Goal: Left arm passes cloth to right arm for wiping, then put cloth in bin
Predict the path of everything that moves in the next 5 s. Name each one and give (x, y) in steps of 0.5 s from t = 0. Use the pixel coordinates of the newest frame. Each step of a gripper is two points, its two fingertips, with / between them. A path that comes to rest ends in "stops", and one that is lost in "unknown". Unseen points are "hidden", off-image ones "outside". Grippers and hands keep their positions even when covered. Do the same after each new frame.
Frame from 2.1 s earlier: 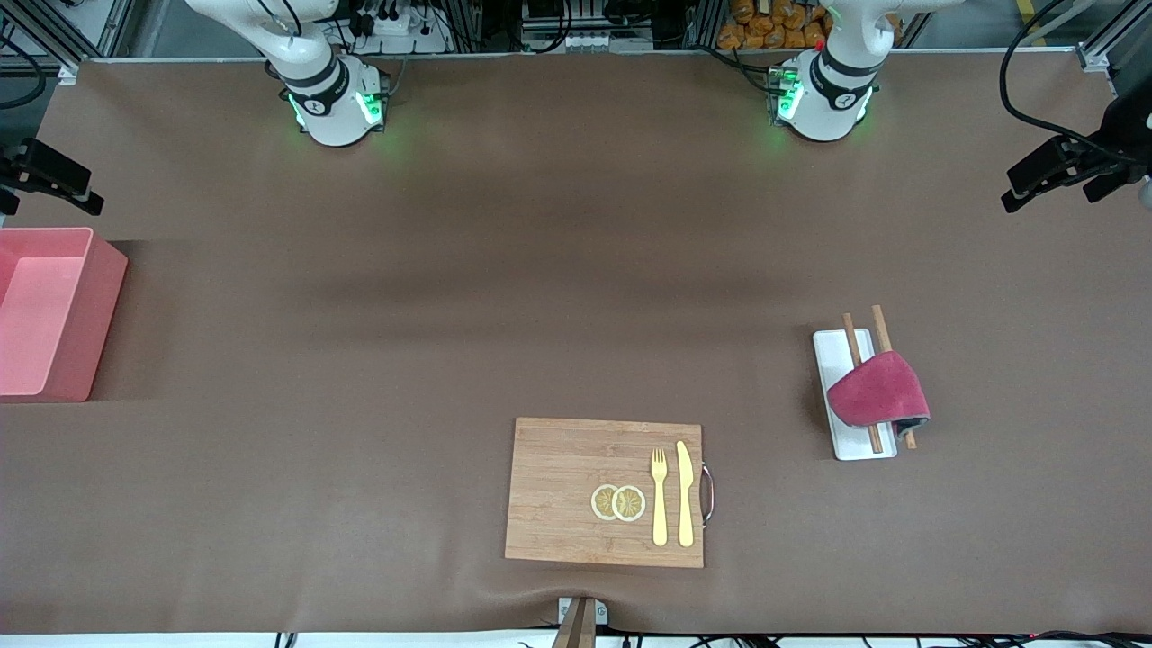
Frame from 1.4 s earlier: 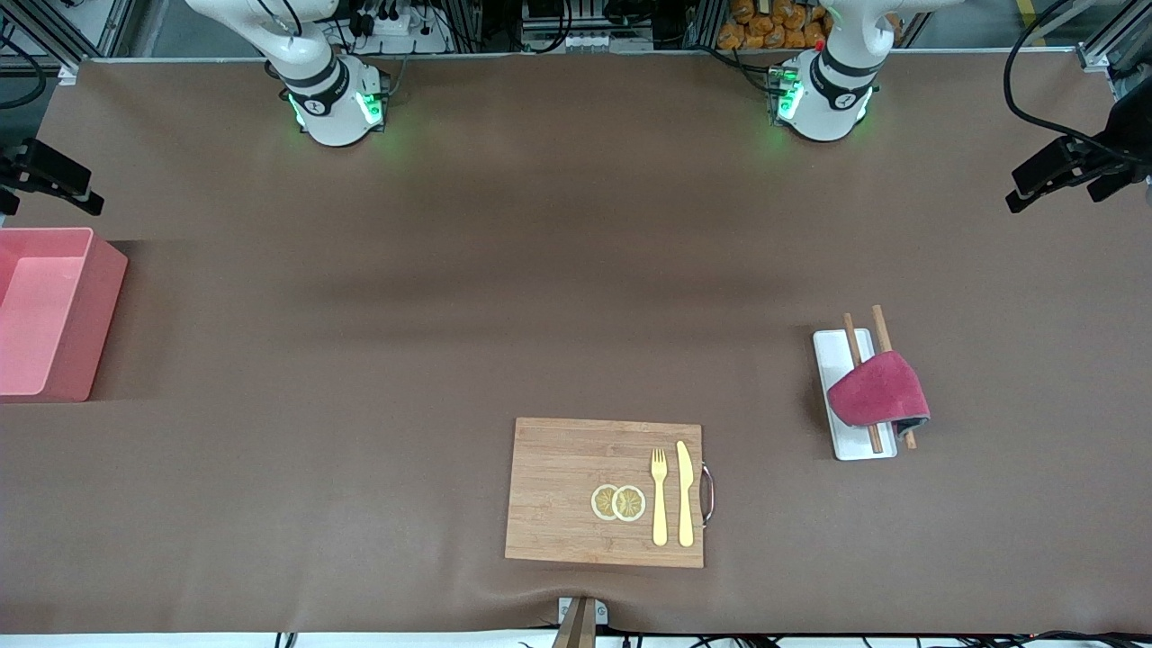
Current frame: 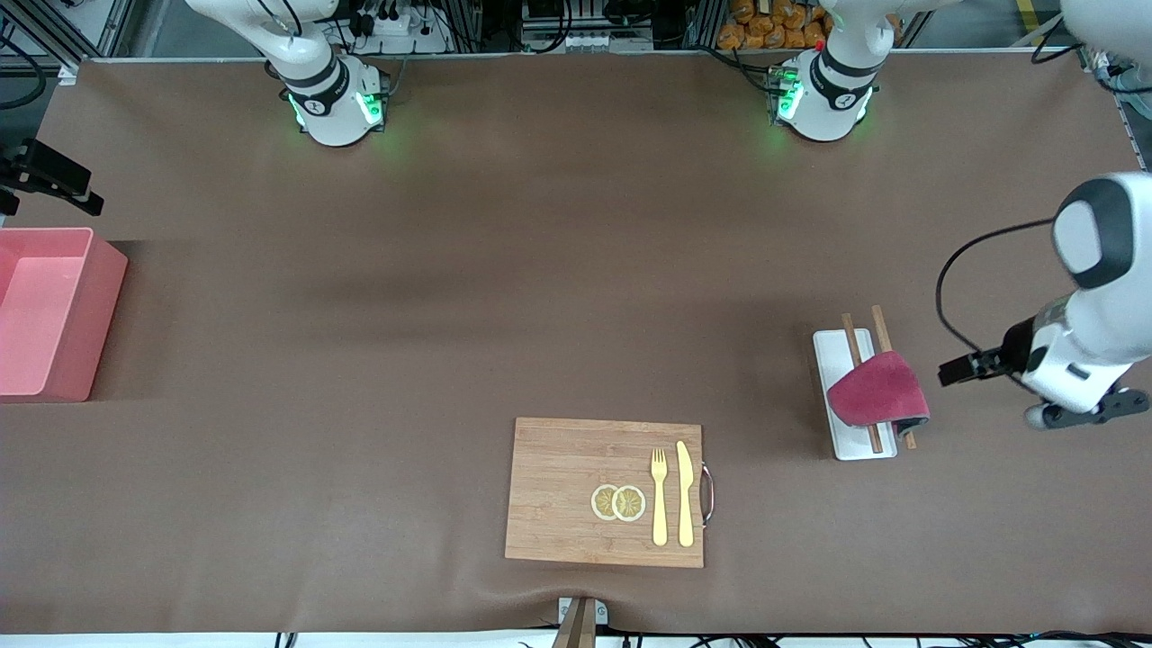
pink cloth: (878, 391) (878, 391) (877, 391) (877, 392) (759, 366) (645, 347) (558, 338) (510, 340) (479, 340) (476, 333) (473, 328)
robot's left gripper: (944, 381)/(1001, 370) (899, 406)/(943, 400) (907, 411)/(918, 410) (901, 412)/(904, 412) (779, 382)/(781, 381) (659, 352)/(661, 350) (561, 333)/(562, 330) (517, 344)/(516, 342) (509, 341)/(508, 338) (503, 336)/(503, 333) (499, 328)/(498, 325)
robot's right gripper: (19, 208)/(98, 208) (20, 208)/(98, 208) (20, 208)/(98, 208) (20, 208)/(98, 208) (22, 209)/(100, 209) (120, 268)/(192, 260) (242, 332)/(299, 325) (340, 323)/(378, 334) (390, 348)/(405, 383) (445, 324)/(466, 357) (469, 328)/(480, 341)

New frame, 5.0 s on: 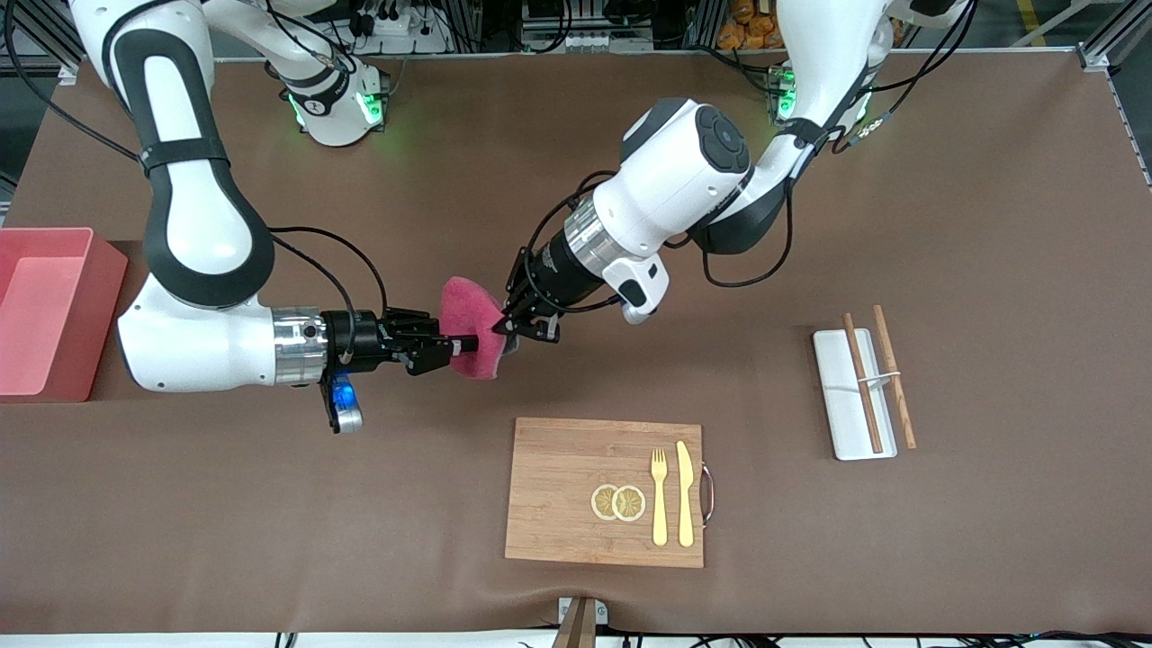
pink cloth: (473, 328) (460, 334) (447, 341) (370, 351) (279, 362) (177, 355) (116, 338) (139, 343) (211, 364) (325, 375) (405, 354)
robot's left gripper: (499, 328)/(498, 325) (517, 329)/(513, 300) (676, 344)/(678, 277) (870, 344)/(899, 294) (973, 319)/(1034, 291) (1036, 299)/(1105, 282) (1024, 272)/(1096, 257) (1006, 251)/(1080, 235) (999, 254)/(1073, 239) stops
robot's right gripper: (468, 327)/(480, 341) (471, 337)/(471, 337) (443, 336)/(444, 336) (405, 378)/(405, 378) (269, 382)/(270, 381) (154, 352)/(155, 352) (68, 312)/(69, 312) (108, 336)/(109, 336) (200, 360)/(201, 359) (325, 370)/(325, 370) (404, 344)/(404, 344)

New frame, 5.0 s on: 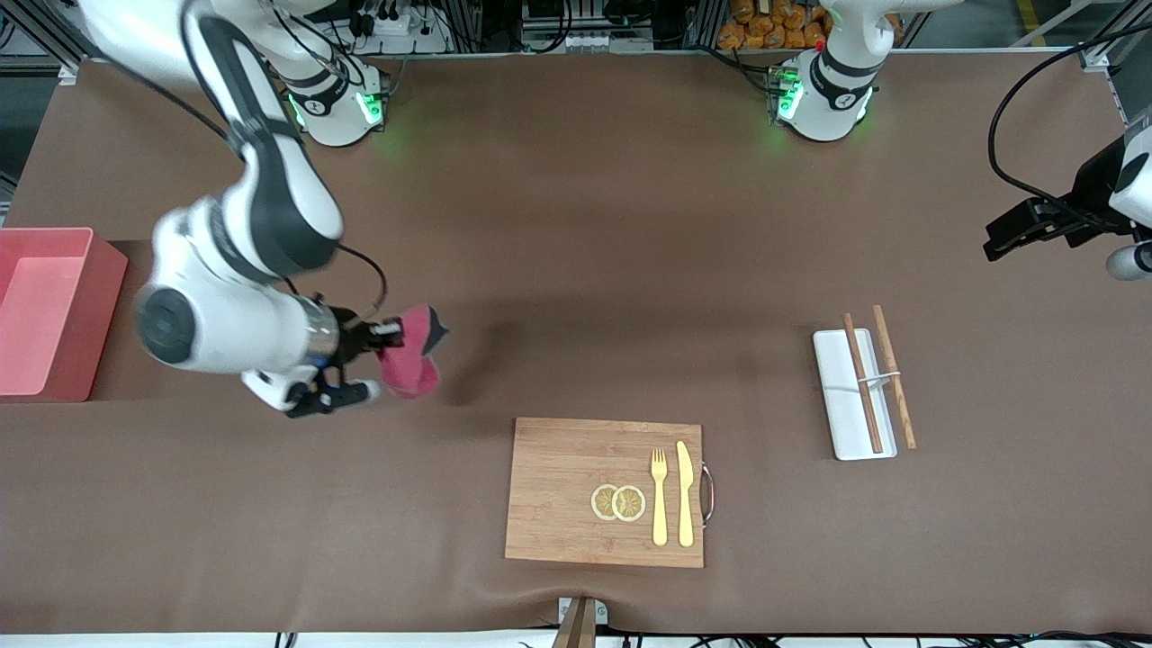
pink cloth: (412, 351) (223, 313) (58, 279) (24, 293) (37, 320) stops
robot's right gripper: (396, 340)/(397, 340) (202, 288)/(203, 287) (6, 256)/(7, 256) outside outside outside/(19, 292) (41, 268)/(116, 260) (43, 224)/(119, 230) (19, 202)/(94, 208) (11, 193)/(88, 200) (12, 193)/(88, 199)

